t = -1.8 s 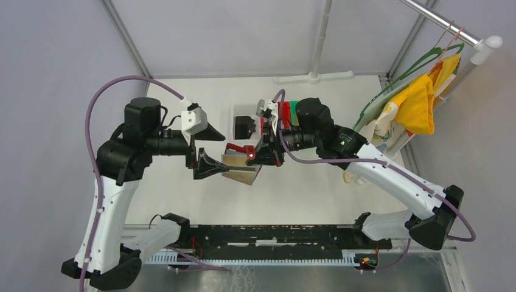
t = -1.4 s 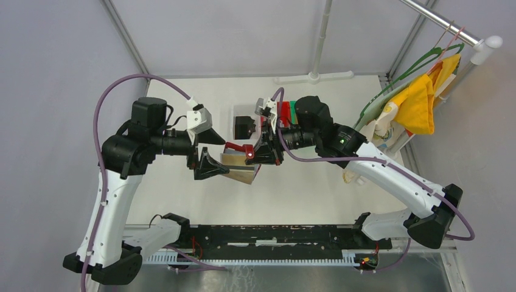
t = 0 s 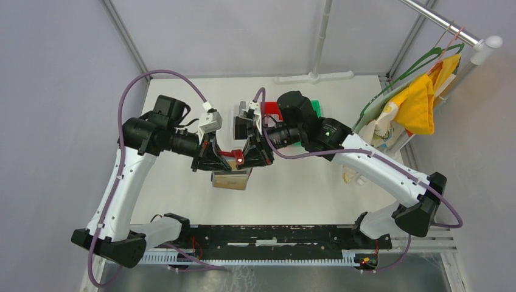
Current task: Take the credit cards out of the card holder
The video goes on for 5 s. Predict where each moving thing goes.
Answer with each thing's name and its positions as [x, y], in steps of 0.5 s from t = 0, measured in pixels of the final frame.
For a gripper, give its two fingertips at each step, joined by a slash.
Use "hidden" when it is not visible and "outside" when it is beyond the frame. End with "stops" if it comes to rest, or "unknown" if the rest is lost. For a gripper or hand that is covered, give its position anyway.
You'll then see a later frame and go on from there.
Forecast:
red card holder: [231, 169] [234, 161] [237, 154] [238, 153] [239, 153] [239, 154] [238, 144] [229, 127] [231, 130] stops
gold card with black stripe: [231, 173] [234, 165] [238, 157] [239, 156] [239, 157] [239, 157] [237, 147] [230, 130] [232, 134] stops
robot's left gripper: [232, 168]/[232, 168] [236, 145]/[236, 145] [236, 149]/[236, 149] [237, 144]/[236, 160] [235, 158]/[234, 162] [236, 156]/[236, 156] [234, 141]/[234, 141] [228, 123]/[228, 123] [229, 126]/[229, 126] stops
robot's right gripper: [236, 167]/[236, 165] [250, 166]/[251, 144] [244, 154]/[243, 147] [237, 154]/[237, 154] [240, 157]/[240, 157] [240, 155]/[240, 150] [252, 131]/[263, 113] [256, 138]/[268, 128] [251, 142]/[254, 137] [235, 149]/[237, 146] [233, 143]/[233, 141]

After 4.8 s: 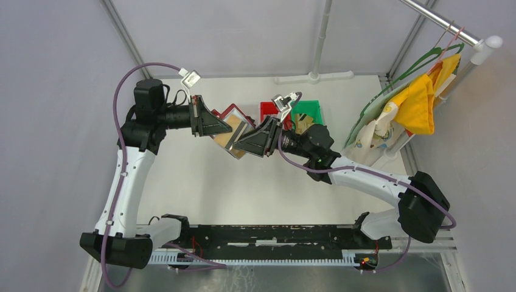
gold card with black stripe: [233, 136] [233, 137] [235, 139] [239, 140] [237, 138] [263, 130] [290, 125] [303, 126] stops
robot's right gripper: [233, 144]/[233, 141] [232, 142]/[232, 142] [235, 144]/[235, 144] [239, 146]/[239, 146] [236, 142]/[236, 142] [262, 142]/[262, 142] [296, 130]/[296, 130] [304, 120]/[304, 120] [303, 124]/[303, 124] [299, 125]/[303, 123] [291, 108]/[312, 102]

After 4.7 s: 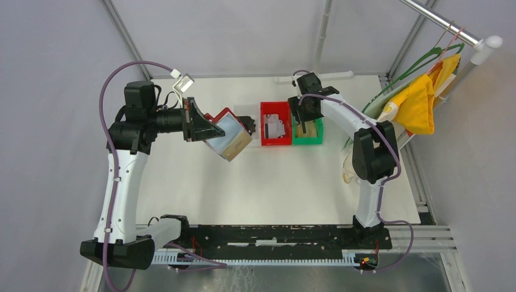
red card holder: [227, 134] [228, 142] [230, 155] [235, 157] [231, 154] [230, 143] [233, 138] [234, 137] [234, 139] [231, 142] [229, 142]
gold card with lettering: [235, 144] [236, 152] [237, 165] [241, 167] [235, 167] [227, 159] [226, 156] [226, 153] [227, 153] [226, 156] [220, 152]
robot's left gripper: [224, 132]/[225, 132] [225, 140]/[225, 140] [227, 154]/[227, 154] [229, 155]/[228, 160] [227, 148]/[227, 170] [228, 152]/[227, 171] [229, 160]/[228, 163] [229, 156]/[229, 160] [229, 157]/[229, 160] [226, 163]/[226, 166] [227, 146]/[228, 161]
robot's right gripper: [298, 122]/[313, 118] [270, 116]/[283, 100] [241, 162]/[238, 136] [232, 155]/[232, 155] [235, 149]/[235, 149] [239, 136]/[239, 136] [239, 134]/[239, 134] [238, 145]/[243, 126] [241, 143]/[252, 121] [236, 136]/[239, 126] [235, 139]/[235, 139]

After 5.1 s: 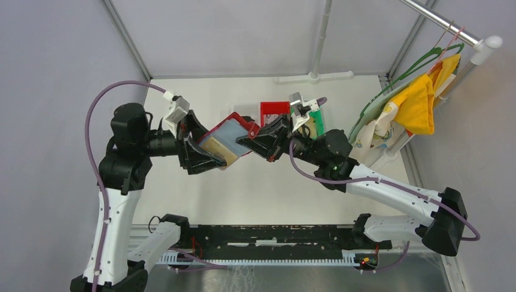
red card holder: [228, 141] [227, 130] [227, 135] [227, 139] [226, 158] [227, 166] [229, 167] [234, 171] [238, 167] [235, 164] [231, 160]
gold card with lettering: [218, 151] [218, 140] [217, 142] [216, 144] [215, 158] [216, 164] [216, 167] [220, 171] [227, 167] [223, 162] [220, 157]
robot's left gripper: [226, 144]/[227, 161] [225, 135]/[226, 143] [223, 129]/[223, 133] [222, 130]/[224, 134] [214, 159]/[215, 164] [216, 164]/[216, 169] [218, 165]/[218, 170] [221, 158]/[223, 172] [223, 163]/[223, 171] [224, 162]/[224, 170] [226, 156]/[226, 166]
robot's right gripper: [237, 136]/[237, 136] [245, 124]/[245, 124] [243, 124]/[243, 124] [259, 131]/[266, 113] [231, 139]/[242, 110] [226, 171]/[227, 143] [216, 172]/[215, 157] [222, 167]/[222, 164] [231, 163]/[230, 160] [224, 162]/[224, 158] [219, 157]/[219, 153]

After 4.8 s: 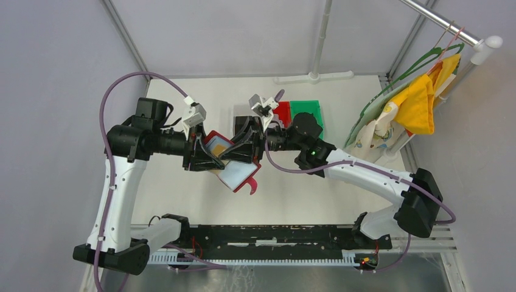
red card holder: [231, 161] [229, 158] [230, 150] [232, 142] [232, 143] [232, 144] [230, 145] [231, 145] [233, 143] [233, 138] [230, 131]
gold card with lettering: [220, 158] [220, 155] [222, 148] [224, 141] [225, 140] [225, 141] [224, 145] [226, 145] [229, 145] [231, 142] [230, 138]
robot's left gripper: [226, 159]/[226, 165] [225, 158]/[225, 163] [229, 148]/[230, 152] [228, 143]/[230, 145] [228, 145]/[230, 147] [229, 146]/[231, 148] [227, 150]/[228, 154] [227, 149]/[228, 153] [231, 148]/[231, 151] [230, 144]/[230, 146] [228, 138]/[229, 140]
robot's right gripper: [218, 157]/[218, 154] [218, 155]/[218, 151] [232, 149]/[233, 128] [243, 140]/[245, 126] [237, 151]/[238, 146] [233, 145]/[233, 144] [231, 144]/[231, 144] [233, 144]/[233, 144] [240, 146]/[240, 146] [241, 144]/[241, 144] [235, 141]/[235, 140]

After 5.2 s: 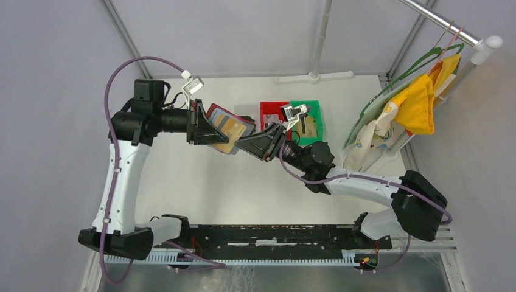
red card holder: [231, 129] [233, 134] [234, 137] [230, 132] [227, 129] [226, 138] [227, 142] [231, 145] [233, 144] [231, 149] [229, 151]
gold card with lettering: [229, 136] [229, 139] [231, 141] [247, 137] [270, 118] [301, 122] [303, 125] [305, 127] [306, 128] hidden hidden
robot's left gripper: [228, 137]/[229, 139] [228, 139]/[229, 141] [229, 142]/[229, 144] [228, 137]/[229, 139] [221, 133]/[223, 135] [218, 142]/[220, 145] [218, 144]/[220, 147] [225, 148]/[225, 152] [225, 148]/[225, 152] [224, 152]/[224, 156] [224, 153]/[224, 157]
robot's right gripper: [235, 142]/[234, 140] [234, 142]/[233, 140] [233, 143]/[233, 143] [245, 143]/[245, 143] [273, 121]/[273, 121] [299, 116]/[299, 116] [304, 120]/[304, 120] [297, 123]/[308, 121] [277, 107]/[295, 98] [252, 137]/[253, 120] [238, 156]/[238, 147]

